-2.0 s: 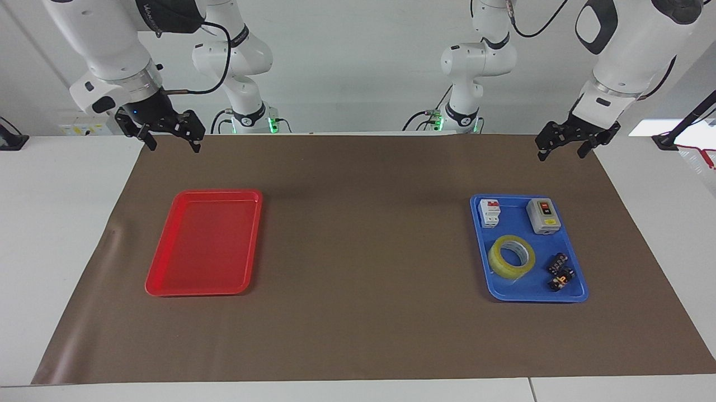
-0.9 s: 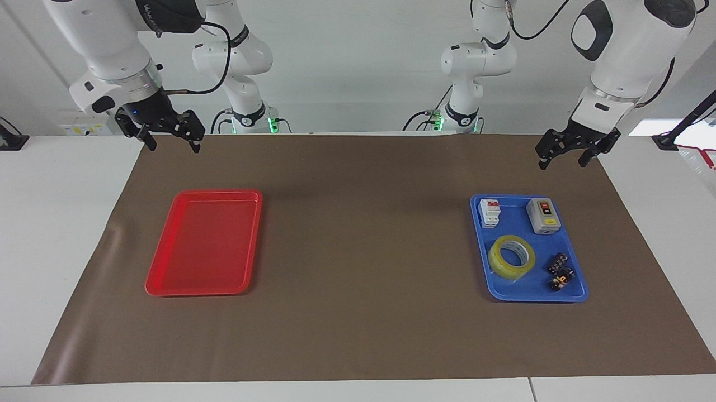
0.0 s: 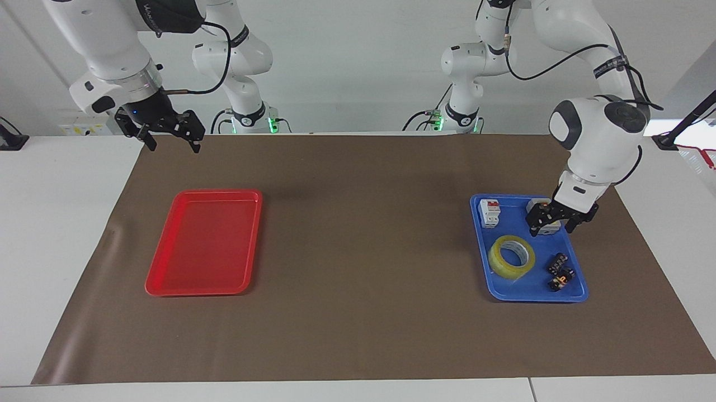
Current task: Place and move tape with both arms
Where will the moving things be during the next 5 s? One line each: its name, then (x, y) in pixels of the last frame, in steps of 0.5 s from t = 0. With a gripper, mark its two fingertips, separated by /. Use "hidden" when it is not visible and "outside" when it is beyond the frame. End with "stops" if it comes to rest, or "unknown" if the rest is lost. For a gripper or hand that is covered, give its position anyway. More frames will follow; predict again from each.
yellow tape roll: (511, 257) (511, 257) (511, 257) (508, 249) (485, 234) (424, 221) (385, 225) (373, 230) stops
robot's left gripper: (536, 234)/(569, 230) (529, 253)/(560, 249) (516, 255)/(537, 253) (519, 253)/(526, 252) (506, 231)/(513, 230) (428, 220)/(435, 218) (393, 222)/(400, 220) (382, 230)/(389, 228) (374, 229)/(391, 224) (389, 230)/(417, 221) (442, 223)/(473, 215)
robot's right gripper: (155, 147)/(196, 149) (155, 147)/(196, 149) (155, 147)/(196, 149) (155, 147)/(196, 149) (155, 147)/(196, 149) (155, 147)/(196, 149) (158, 148)/(198, 151) (159, 151)/(199, 152) (159, 150)/(199, 152) (169, 153)/(210, 151) (255, 181)/(293, 174)

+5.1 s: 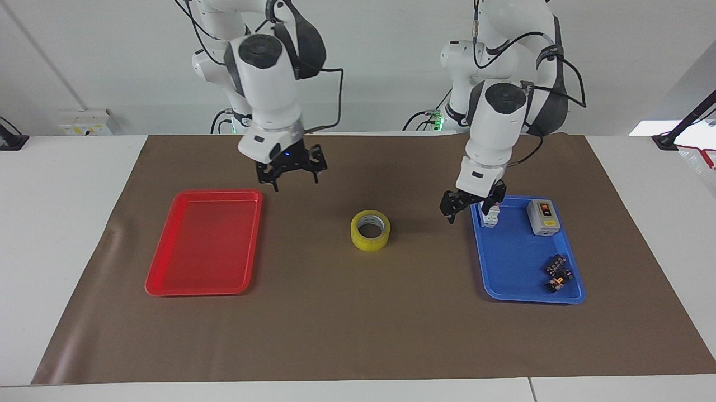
yellow tape roll: (370, 230) (370, 230) (370, 230) (370, 230) (367, 228) (343, 222) (270, 221) (217, 226) (211, 231) stops
robot's left gripper: (452, 221)/(484, 213) (496, 201)/(530, 195) (528, 181)/(564, 175) (545, 169)/(581, 166) (550, 163)/(586, 160) stops
robot's right gripper: (279, 189)/(315, 182) (335, 221)/(367, 214) (342, 241)/(371, 233) (340, 240)/(366, 233) (350, 238)/(356, 236) (330, 233)/(338, 231) (238, 226)/(246, 224) (191, 243)/(199, 240) (193, 243)/(200, 240) (195, 245)/(203, 242) (177, 247)/(209, 236)

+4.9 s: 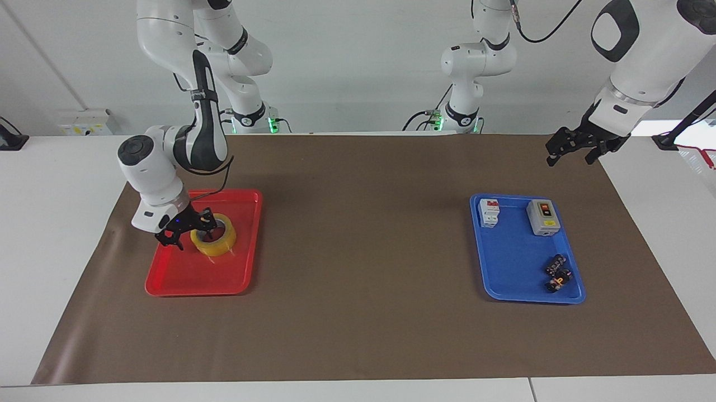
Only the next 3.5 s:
robot's right gripper: (183, 248)/(209, 238) (163, 230)/(201, 224) (150, 179)/(190, 181) (142, 144)/(181, 150) (147, 146)/(186, 152) (148, 142)/(188, 147) stops

